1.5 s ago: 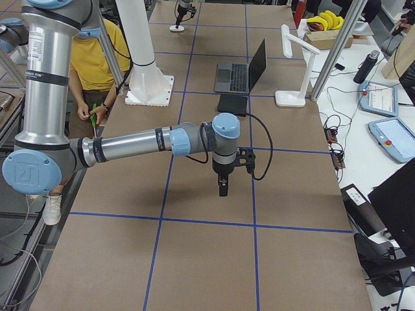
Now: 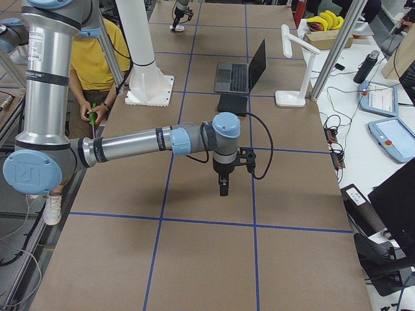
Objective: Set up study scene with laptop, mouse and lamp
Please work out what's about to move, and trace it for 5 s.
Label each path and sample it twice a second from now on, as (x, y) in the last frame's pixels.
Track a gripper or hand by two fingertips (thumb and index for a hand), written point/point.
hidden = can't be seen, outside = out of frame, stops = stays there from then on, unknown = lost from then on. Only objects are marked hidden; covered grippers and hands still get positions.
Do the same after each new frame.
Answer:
white computer mouse: (177, 29) (175, 24) (176, 24) (182, 34) (194, 45) (206, 56) (217, 67) (224, 81) (232, 95) (235, 102) (235, 104)
hand on the left: (91, 112)/(88, 120) (96, 108)/(92, 115) (97, 107)/(93, 113) (97, 107)/(93, 114) (93, 106)/(88, 113) (88, 106)/(83, 111) (84, 105)/(79, 110) (85, 107)/(80, 112) stops
robot's left gripper: (175, 29)/(173, 33) (173, 25)/(171, 28) (173, 27)/(171, 29) (180, 37)/(179, 39) (190, 46)/(189, 48) (203, 55)/(202, 58) (213, 70)/(213, 74) (225, 88)/(225, 94) (232, 98)/(232, 104) (229, 99)/(229, 108) (229, 92)/(229, 100)

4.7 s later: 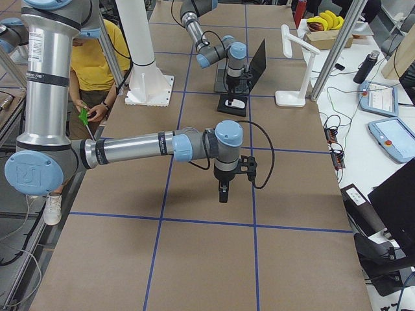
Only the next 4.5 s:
robot's left gripper: (229, 97)/(229, 106) (229, 81)/(228, 88) (227, 49)/(224, 55) (235, 23)/(230, 29) (235, 3)/(229, 8) outside/(221, 1) stops
robot's right gripper: (223, 182)/(223, 201) (222, 183)/(222, 203) (220, 188)/(221, 208) (216, 202)/(218, 224) (213, 205)/(215, 228) (213, 205)/(215, 228) (216, 202)/(218, 225) stops

